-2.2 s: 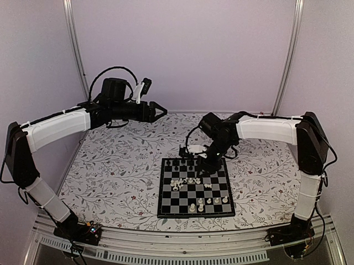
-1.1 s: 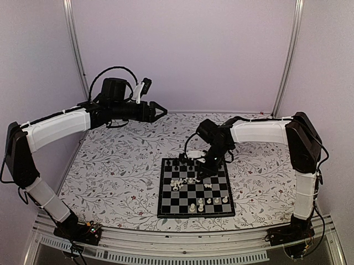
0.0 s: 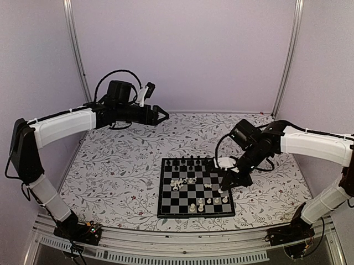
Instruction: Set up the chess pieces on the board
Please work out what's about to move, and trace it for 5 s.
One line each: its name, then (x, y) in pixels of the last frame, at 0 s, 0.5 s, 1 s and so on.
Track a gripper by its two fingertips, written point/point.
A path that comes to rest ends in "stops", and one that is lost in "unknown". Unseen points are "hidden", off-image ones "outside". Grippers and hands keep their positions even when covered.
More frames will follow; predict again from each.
white rook: (221, 190) (226, 205) stops
white rook: (175, 188) (175, 188) (175, 188) (175, 188) (175, 188) (175, 188) (175, 188) (175, 188) (175, 187) (170, 189) (167, 203)
robot's left gripper: (157, 115)/(169, 117) (158, 119)/(170, 121) (158, 119)/(170, 120) (157, 119)/(170, 120) (165, 117)/(178, 124) (165, 166)/(175, 173) (166, 177)/(174, 183) (169, 178)/(174, 182) (171, 182)/(173, 183) (169, 181)/(170, 182) (167, 204)/(168, 205)
robot's right gripper: (222, 189)/(222, 187) (229, 210)/(228, 208) (227, 207)/(226, 205) (229, 209)/(227, 202) (233, 173)/(234, 164) (239, 158)/(242, 150) stops

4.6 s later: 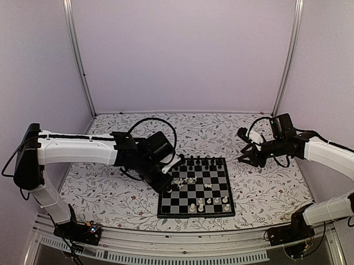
white rook: (169, 190) (167, 206) (166, 207) stops
white bishop: hidden hidden hidden hidden hidden (167, 181) (167, 181) (168, 180) (171, 176) (192, 155) (206, 149)
robot's left gripper: (168, 188)/(170, 189) (167, 205)/(168, 206) (166, 207)/(167, 208) (163, 206)/(168, 210) (162, 186)/(170, 195) (156, 179)/(164, 187) (159, 179)/(164, 186) (160, 181)/(163, 185) (165, 178)/(167, 180) (192, 155)/(195, 158) (203, 149)/(206, 152)
robot's right gripper: (239, 159)/(242, 152) (238, 160)/(241, 153) (238, 160)/(241, 153) (238, 161)/(241, 154) (238, 162)/(241, 154) (238, 161)/(241, 154) (238, 161)/(241, 154) (238, 161)/(241, 154) (238, 162)/(240, 155) (223, 132)/(224, 127) (211, 145)/(211, 141)

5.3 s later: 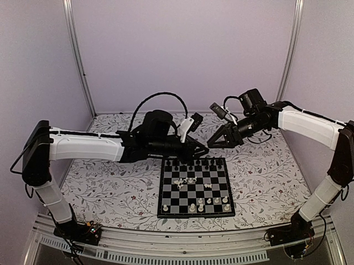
white bishop: (208, 148) (209, 148) (214, 177) (215, 201) (212, 205) (210, 207) stops
robot's left gripper: (206, 149)/(208, 151) (206, 148)/(211, 153) (183, 120)/(195, 129) (161, 115)/(175, 124) (157, 117)/(171, 126) (157, 118)/(171, 127) (158, 119)/(172, 129) (159, 120)/(172, 130) stops
robot's right gripper: (209, 146)/(208, 144) (209, 146)/(209, 145) (222, 165)/(222, 164) (215, 201)/(215, 200) (212, 207)/(212, 205) (210, 206)/(209, 205) (209, 207)/(208, 206) (211, 204)/(210, 197) (213, 181)/(214, 173) (212, 187)/(213, 179) (212, 190)/(213, 183)

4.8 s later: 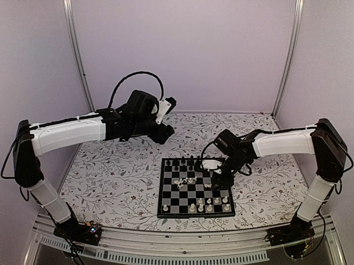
white knight: (208, 185) (208, 185) (208, 174) (208, 161) (207, 156) (207, 156) (207, 156) (208, 149) (214, 156) (221, 184) hidden
robot's left gripper: (159, 122)/(172, 132) (160, 122)/(173, 133) (161, 125)/(175, 134) (178, 141)/(187, 138) (198, 151)/(203, 147) (204, 153)/(207, 151) (206, 155)/(207, 154) (208, 149)/(209, 149) (207, 153)/(208, 154) (222, 183)/(223, 184) (222, 201)/(222, 202)
robot's right gripper: (212, 189)/(213, 181) (211, 189)/(212, 183) (211, 186)/(211, 183) (211, 162)/(212, 158) (210, 158)/(211, 154) (209, 159)/(210, 155) (209, 158)/(210, 155) (211, 161)/(215, 146) (231, 140)/(237, 129) (233, 139)/(241, 129) (234, 141)/(242, 130)

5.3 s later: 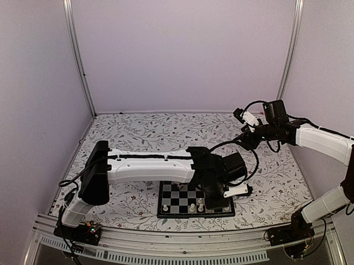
robot's left gripper: (221, 204)/(221, 205) (218, 207)/(218, 208) (218, 206)/(218, 207) (219, 206)/(219, 208) (219, 204)/(220, 211) (206, 168)/(211, 178) (159, 123)/(171, 130) (145, 116)/(156, 119) (145, 108)/(155, 110) stops
robot's right gripper: (234, 141)/(242, 130) (234, 142)/(242, 131) (233, 142)/(241, 132) (233, 143)/(241, 132) (233, 143)/(241, 132) (233, 143)/(239, 134) (212, 164)/(212, 157) (194, 177)/(194, 170) (190, 181)/(190, 177) (190, 182)/(190, 180) (197, 183)/(197, 182)

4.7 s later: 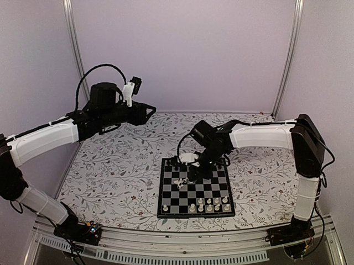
white pawn: (191, 180) (201, 188) (195, 194) (192, 198) (192, 200) stops
robot's right gripper: (190, 180)/(190, 179) (201, 188)/(200, 187) (191, 196)/(191, 195) (191, 199)/(191, 198) (191, 200)/(191, 199) (191, 202)/(191, 199) (193, 199)/(192, 193) (197, 177)/(197, 171) (193, 176)/(194, 170) stops

